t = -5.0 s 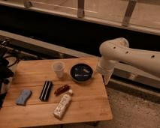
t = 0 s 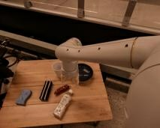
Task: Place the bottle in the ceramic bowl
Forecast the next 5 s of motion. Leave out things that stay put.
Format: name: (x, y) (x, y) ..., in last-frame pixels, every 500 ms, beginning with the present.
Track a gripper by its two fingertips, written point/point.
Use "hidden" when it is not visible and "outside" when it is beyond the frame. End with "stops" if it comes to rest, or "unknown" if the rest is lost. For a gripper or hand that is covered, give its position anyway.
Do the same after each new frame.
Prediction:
robot's right gripper: (63, 82)/(79, 84) (61, 83)/(77, 86) (60, 84)/(76, 87) (59, 86)/(75, 89) (59, 88)/(74, 91) (58, 90)/(74, 93) (58, 89)/(73, 93) (58, 90)/(73, 93) (55, 89)/(70, 93) (61, 92)/(75, 97) (59, 92)/(73, 96)

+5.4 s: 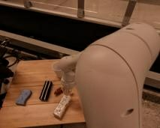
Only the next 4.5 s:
white patterned bottle: (63, 105) (63, 103) (62, 102) (62, 100) (62, 99) (62, 97) (61, 96) (61, 94) (61, 92) (61, 91)
robot's right gripper: (64, 94)/(71, 96) (60, 92)/(74, 97) (62, 93)/(76, 98) (62, 96)/(76, 102) (60, 99)/(73, 105) (63, 101)/(69, 104) (65, 101)/(66, 101) (64, 97)/(65, 98) (64, 94)/(65, 94) (65, 88)/(66, 88)

